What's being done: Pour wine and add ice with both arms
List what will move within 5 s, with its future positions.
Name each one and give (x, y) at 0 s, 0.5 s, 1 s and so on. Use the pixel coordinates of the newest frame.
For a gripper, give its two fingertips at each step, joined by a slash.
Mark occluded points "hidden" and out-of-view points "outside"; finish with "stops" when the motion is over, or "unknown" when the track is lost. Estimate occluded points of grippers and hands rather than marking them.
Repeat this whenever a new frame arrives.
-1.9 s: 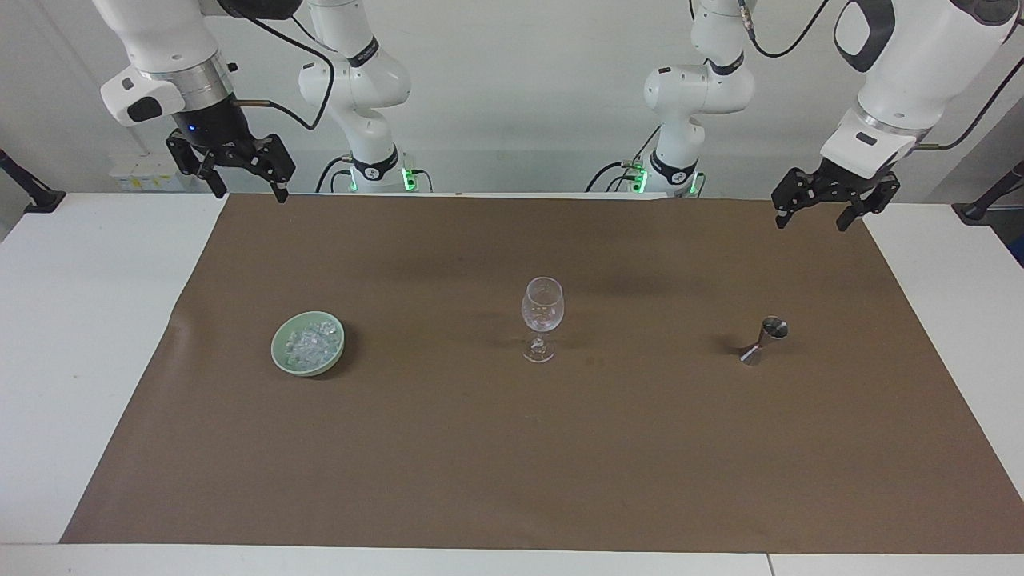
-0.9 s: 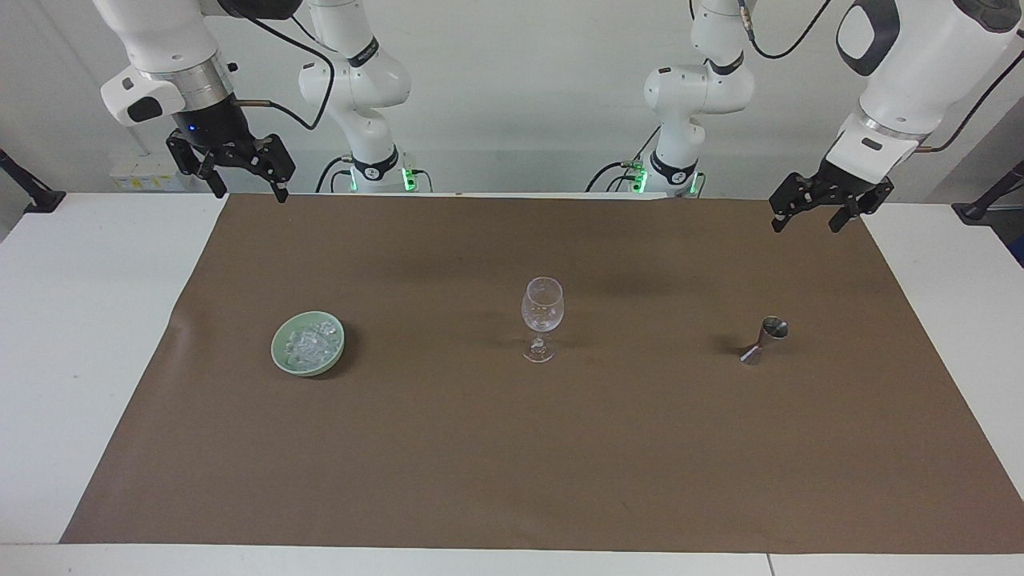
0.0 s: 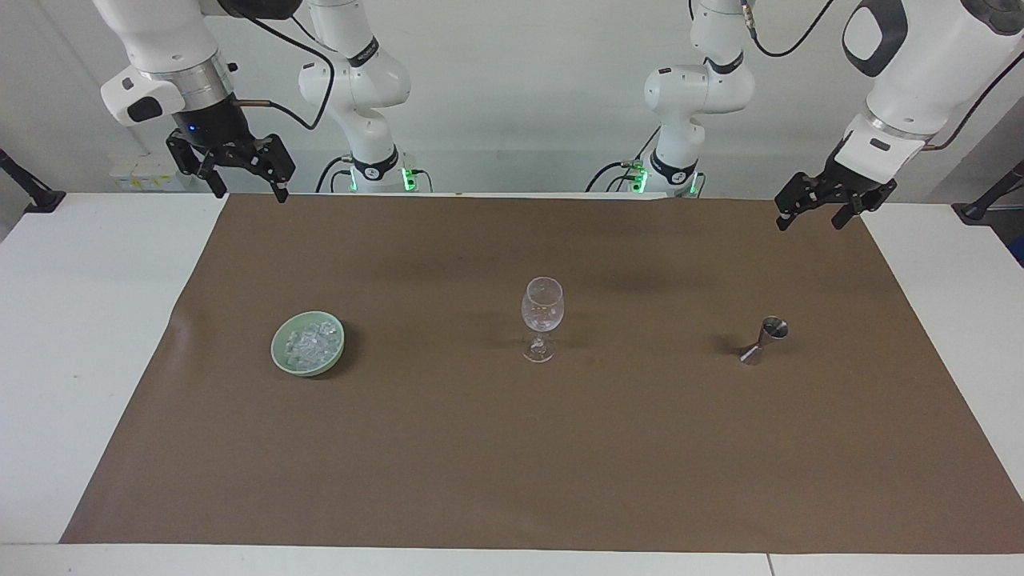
robot's left gripper: (785, 228)/(837, 227) (780, 229)/(829, 229) (807, 233)/(848, 231) (823, 234)/(852, 227) (835, 245)/(844, 229) (839, 272)/(836, 252) (839, 290)/(828, 265) (836, 307)/(816, 278) (827, 321)/(805, 289) (821, 330)/(798, 297) (817, 331)/(794, 298)

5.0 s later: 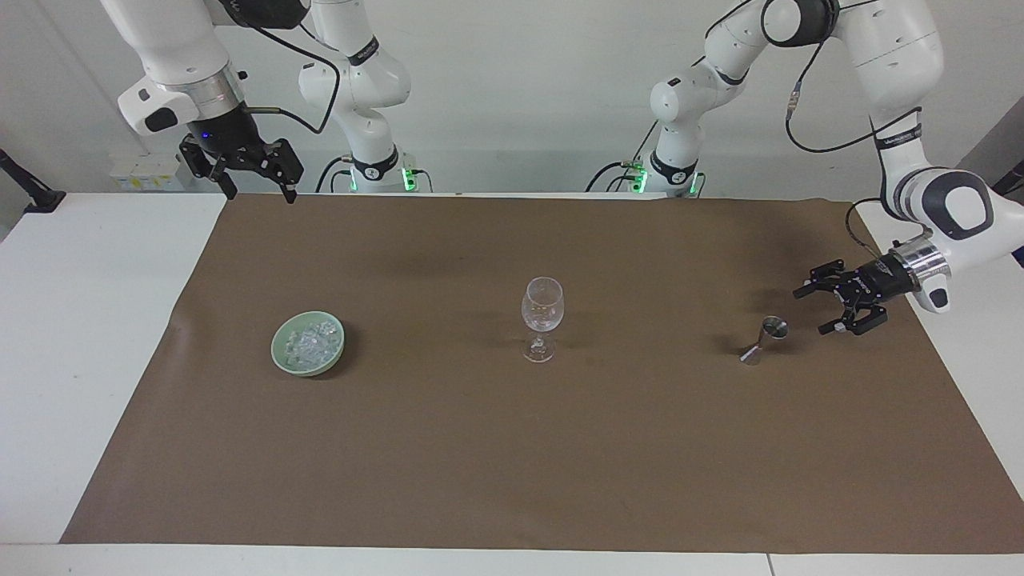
robot's left gripper: (817, 331)/(793, 298) (817, 331)/(794, 298) (812, 330)/(789, 296) (802, 346)/(777, 310) (794, 353)/(769, 317) (788, 358)/(763, 321) (779, 362)/(755, 325) (776, 364)/(752, 327) (773, 367)/(749, 329) stops

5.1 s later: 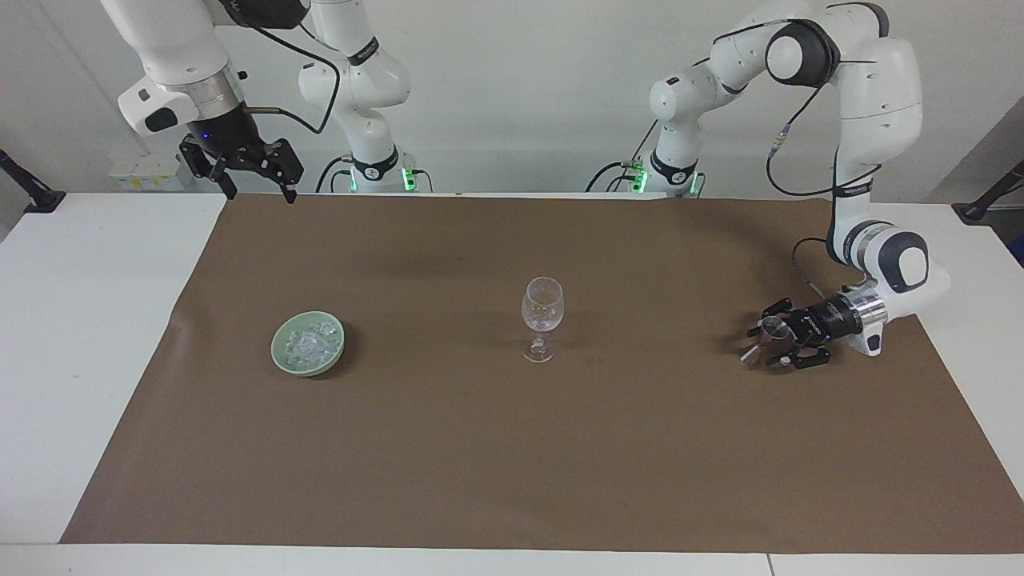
metal jigger: (763, 339) (763, 339) (763, 339) (763, 339) (763, 339) (763, 339) (762, 340) (755, 344) (734, 350) (704, 358) (673, 352)
robot's left gripper: (767, 363)/(750, 337) (764, 361)/(750, 339) (762, 358)/(750, 340) (762, 357)/(751, 340) (760, 354)/(752, 342) (759, 351)/(753, 342) (758, 352)/(752, 343) (751, 354)/(746, 345) (732, 361)/(727, 352) (704, 372)/(698, 362) (671, 366)/(665, 357)

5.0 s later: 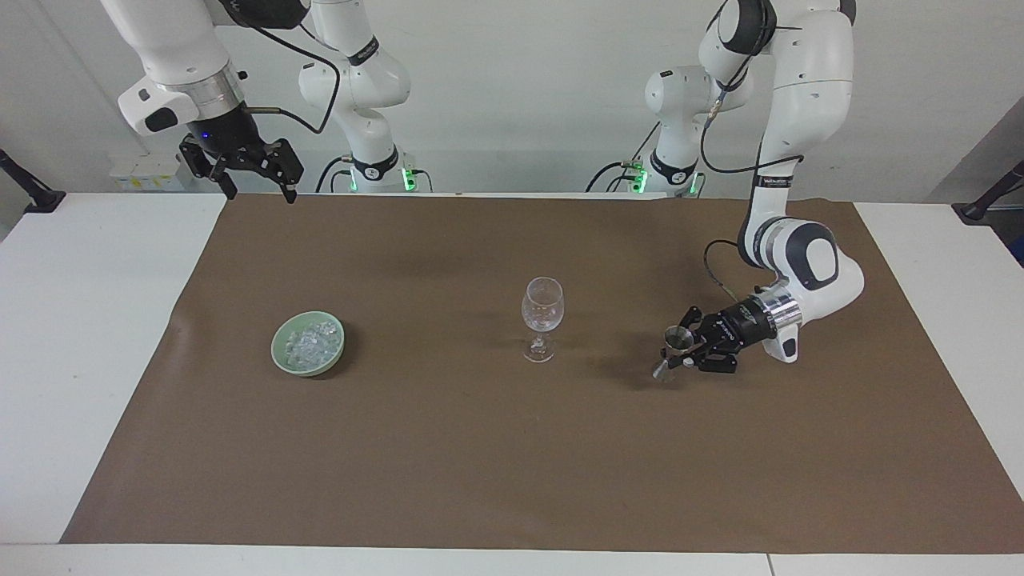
metal jigger: (672, 352) (648, 341) (625, 333) (610, 327) (598, 319) (591, 314) (587, 310) stops
robot's left gripper: (670, 366)/(664, 356) (649, 355)/(642, 346) (624, 348)/(618, 339) (612, 341)/(605, 333) (600, 332)/(593, 324) (598, 327)/(591, 320) (589, 324)/(583, 317) stops

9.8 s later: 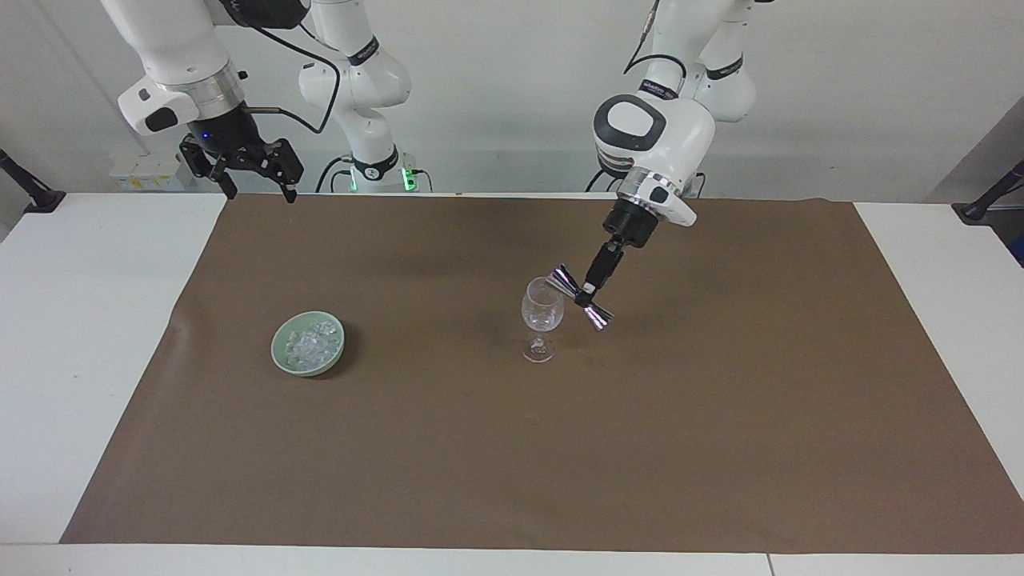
metal jigger: (578, 298) (576, 298) (575, 298) (576, 298) (572, 298) (569, 297) (567, 296) (598, 307) (667, 312) (747, 295) (774, 286)
robot's left gripper: (581, 306)/(581, 306) (580, 307)/(581, 307) (577, 305)/(579, 307) (577, 305)/(580, 307) (571, 303)/(575, 306) (569, 303)/(574, 306) (565, 301)/(570, 305) (582, 311)/(584, 312) (673, 322)/(669, 322) (758, 303)/(749, 300) (780, 298)/(770, 293)
robot's right gripper: (234, 195)/(290, 199) (234, 195)/(290, 199) (234, 195)/(290, 199) (234, 195)/(290, 199) (234, 195)/(290, 199) (234, 195)/(290, 199) (234, 195)/(290, 199) (234, 195)/(290, 199) (233, 195)/(289, 199) (231, 196)/(287, 200) (235, 232)/(292, 229)

